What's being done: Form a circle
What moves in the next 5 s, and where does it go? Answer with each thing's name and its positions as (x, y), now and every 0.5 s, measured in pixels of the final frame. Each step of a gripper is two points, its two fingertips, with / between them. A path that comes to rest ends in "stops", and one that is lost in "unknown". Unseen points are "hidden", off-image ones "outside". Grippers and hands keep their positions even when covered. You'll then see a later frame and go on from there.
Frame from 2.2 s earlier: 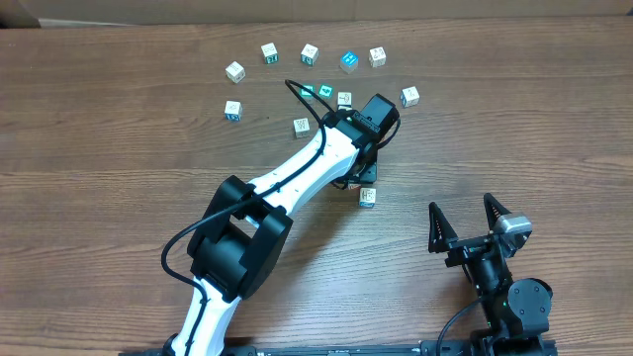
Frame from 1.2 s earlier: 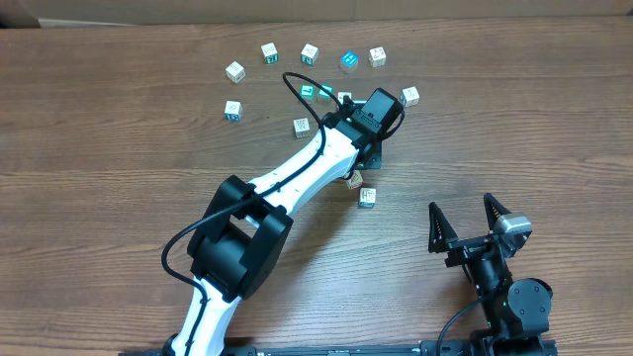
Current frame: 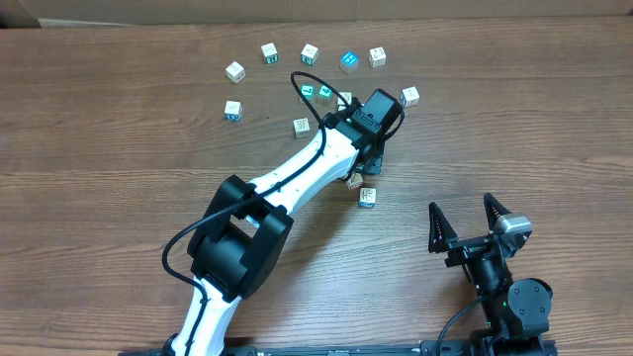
robot's left gripper: (348, 159)/(367, 161) (341, 171)/(363, 170) (349, 176)/(367, 174) (344, 177)/(369, 175) (347, 181)/(362, 179) (350, 178)/(361, 177) (349, 176)/(360, 176) (348, 177)/(359, 177) (341, 177)/(366, 177) (314, 138)/(350, 133) (202, 148)/(238, 131)

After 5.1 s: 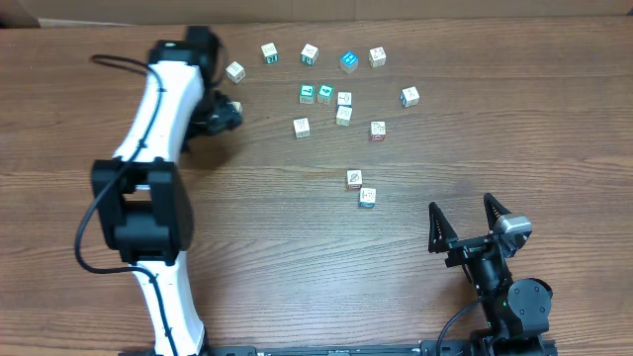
robot's left gripper: (186, 150)/(222, 131) (164, 159)/(202, 134) stops
robot's right gripper: (436, 205)/(484, 195) (436, 205)/(484, 195) (436, 205)/(484, 195) (436, 205)/(484, 195) (436, 205)/(484, 195) (436, 203)/(485, 193) (438, 205)/(485, 190) (461, 117)/(517, 116) (414, 38)/(462, 50) (391, 80)/(426, 88) (362, 102)/(396, 104)

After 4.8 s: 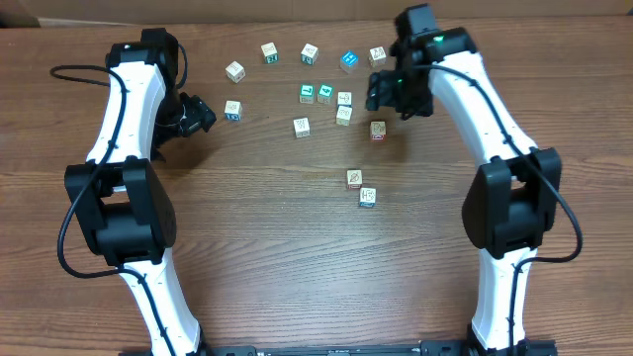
wooden block with blue side: (344, 101) (344, 101) (344, 101) hidden hidden hidden (352, 132) (322, 204) hidden hidden hidden
robot's right gripper: (367, 107)/(402, 109) (344, 78)/(377, 82) (336, 85)/(362, 87) (338, 96)/(360, 98) (345, 98)/(357, 99) (365, 64)/(377, 65) (342, 134)/(354, 134) (317, 201)/(330, 200) (321, 202)/(332, 199) (324, 198)/(338, 196) (331, 205)/(344, 203)

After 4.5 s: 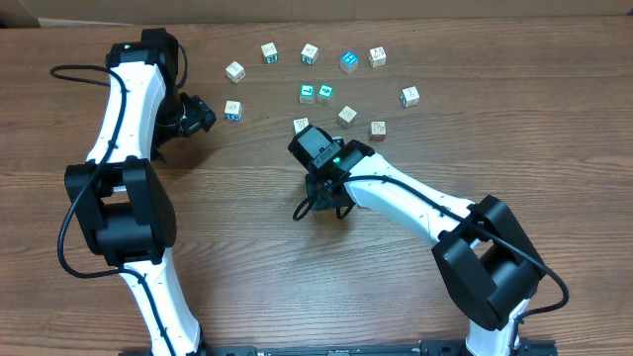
wooden block with blue side: hidden hidden (337, 212) (337, 212) (337, 212) hidden (350, 209) stops
robot's right gripper: (324, 198)/(338, 196) (331, 205)/(344, 203) (322, 197)/(347, 192) (321, 200)/(324, 199) (323, 207)/(323, 207) (334, 210)/(335, 210) (337, 207)/(339, 207) (339, 205)/(342, 205) (337, 202)/(342, 202) (341, 158)/(341, 158) (354, 150)/(354, 150)

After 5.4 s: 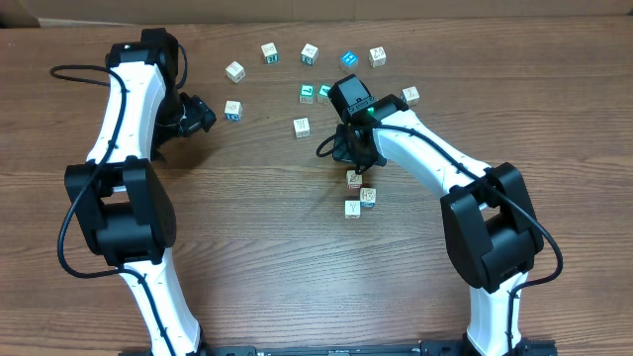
robot's right gripper: (354, 156)/(354, 156) (356, 157)/(356, 157) (359, 162)/(359, 162) (360, 167)/(361, 167) (361, 168)/(361, 168) (357, 163)/(358, 163) (356, 169)/(356, 169) (354, 167)/(355, 167) (356, 169)/(356, 169) (352, 158)/(355, 158) (375, 153)/(401, 158)

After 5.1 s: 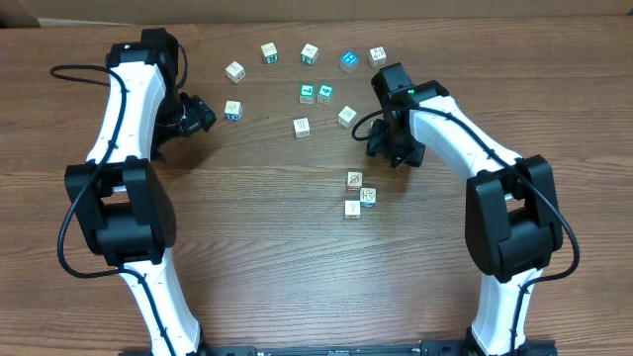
robot's right gripper: (377, 153)/(404, 159) (373, 152)/(413, 162) (372, 153)/(415, 163) (375, 155)/(415, 164) (370, 63)/(415, 73) (373, 66)/(417, 74) (377, 122)/(408, 127) (376, 123)/(399, 126) (372, 124)/(395, 127) (375, 127)/(390, 129) (380, 128)/(389, 129)

